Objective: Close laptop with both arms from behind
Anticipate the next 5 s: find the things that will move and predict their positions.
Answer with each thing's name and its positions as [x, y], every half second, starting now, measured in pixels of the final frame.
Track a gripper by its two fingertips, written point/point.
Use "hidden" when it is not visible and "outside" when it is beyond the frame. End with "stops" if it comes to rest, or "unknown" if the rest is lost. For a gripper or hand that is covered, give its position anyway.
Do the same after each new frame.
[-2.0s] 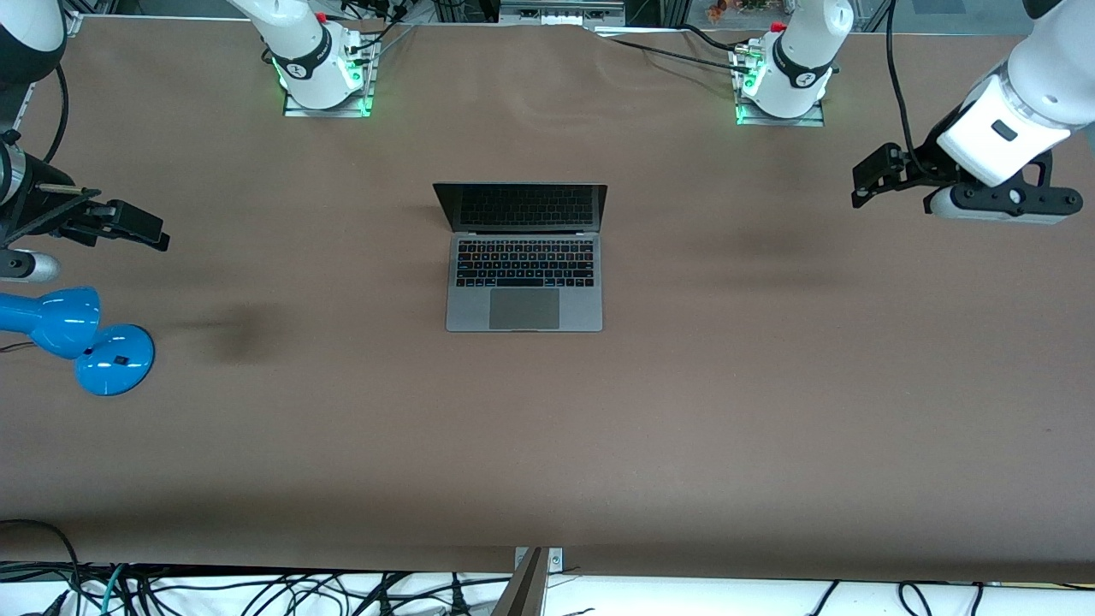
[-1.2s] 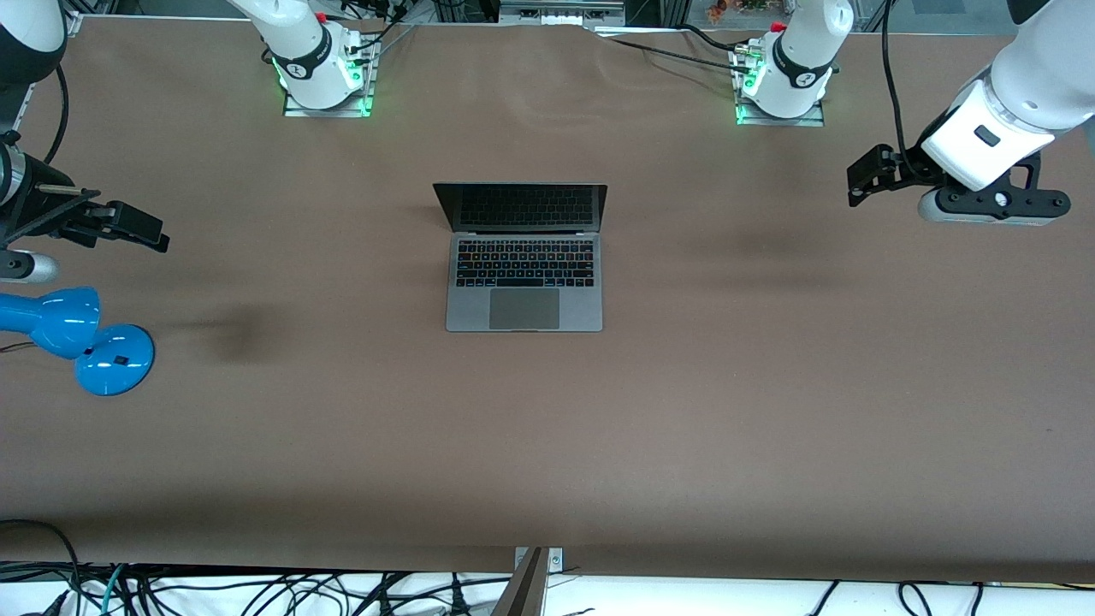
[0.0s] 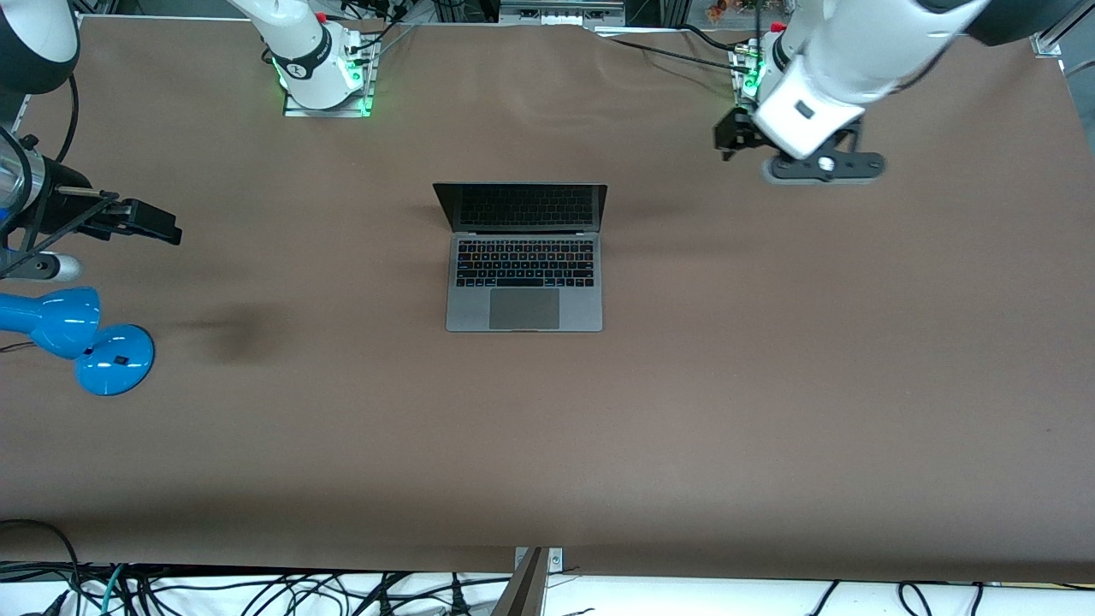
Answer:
grey laptop: [522, 257] [522, 257] [522, 257] [522, 257] [522, 257] [522, 257] [522, 257] [522, 263] [523, 270] [524, 277] [524, 280]
robot's left gripper: [724, 154]/[787, 153] [661, 149]/[720, 145] [623, 144]/[671, 139] [614, 125]/[621, 125] [607, 131]/[608, 130] [588, 143]/[588, 142] [581, 161]/[581, 161] [579, 181]/[580, 181] [577, 201]/[578, 200] [581, 218]/[581, 218] [586, 231]/[586, 231]
robot's right gripper: [113, 234]/[177, 238] [154, 232]/[218, 230] [267, 208]/[330, 193] [362, 177]/[421, 164] [425, 157]/[445, 154] [443, 153]/[447, 152] [453, 165]/[455, 165] [457, 176]/[460, 176] [460, 190]/[462, 190] [447, 210]/[450, 210] [438, 233]/[440, 232]

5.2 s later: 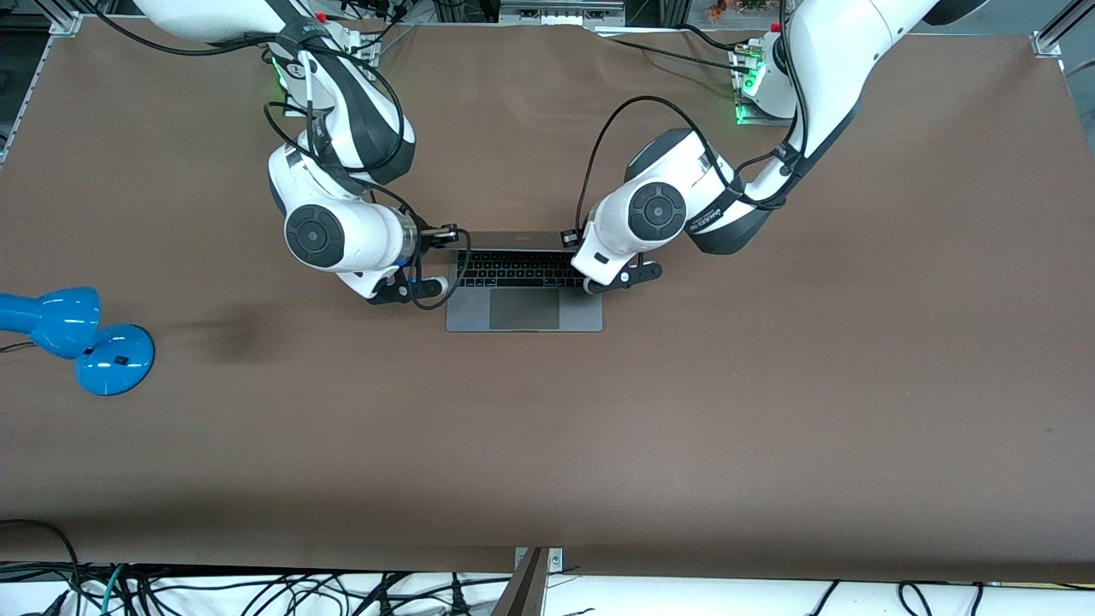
robot's left gripper: [586, 235]/[586, 235] [589, 246]/[590, 246] [587, 257]/[587, 256] [589, 268]/[589, 268] [585, 279]/[585, 279] [585, 283]/[586, 283] [586, 283]/[586, 283] [582, 290]/[592, 286] [591, 293]/[631, 278] [635, 258]/[687, 247] [721, 222]/[780, 216]
robot's right gripper: [439, 239]/[442, 239] [445, 253]/[447, 252] [448, 267]/[451, 267] [452, 280]/[454, 280] [454, 294]/[456, 294] [456, 305]/[458, 304] [461, 309]/[463, 309] [461, 310]/[463, 310] [426, 323]/[451, 319] [339, 302]/[393, 296] [213, 271]/[275, 273]

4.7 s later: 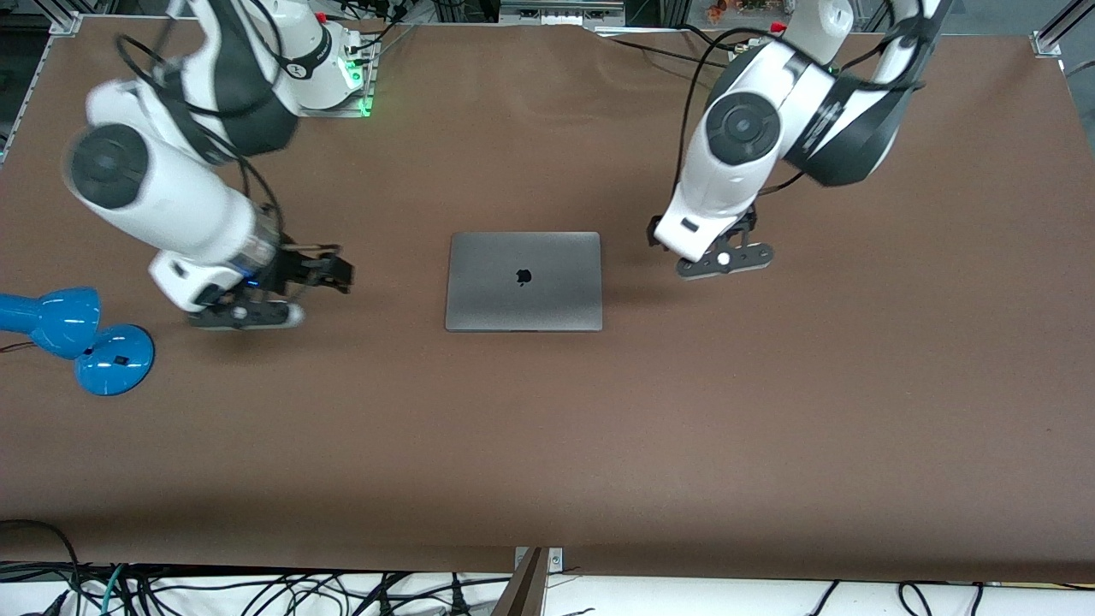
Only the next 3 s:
robot's left gripper: [665, 245]/[720, 235] [757, 210]/[819, 205] [819, 188]/[886, 186] [841, 189]/[908, 187] [844, 188]/[915, 190] [856, 199]/[931, 201] [849, 205]/[923, 207]
robot's right gripper: [289, 291]/[347, 289] [182, 258]/[246, 263] [115, 227]/[181, 234] [92, 200]/[161, 208] [88, 194]/[158, 202] [90, 177]/[161, 185] [94, 171]/[165, 178]

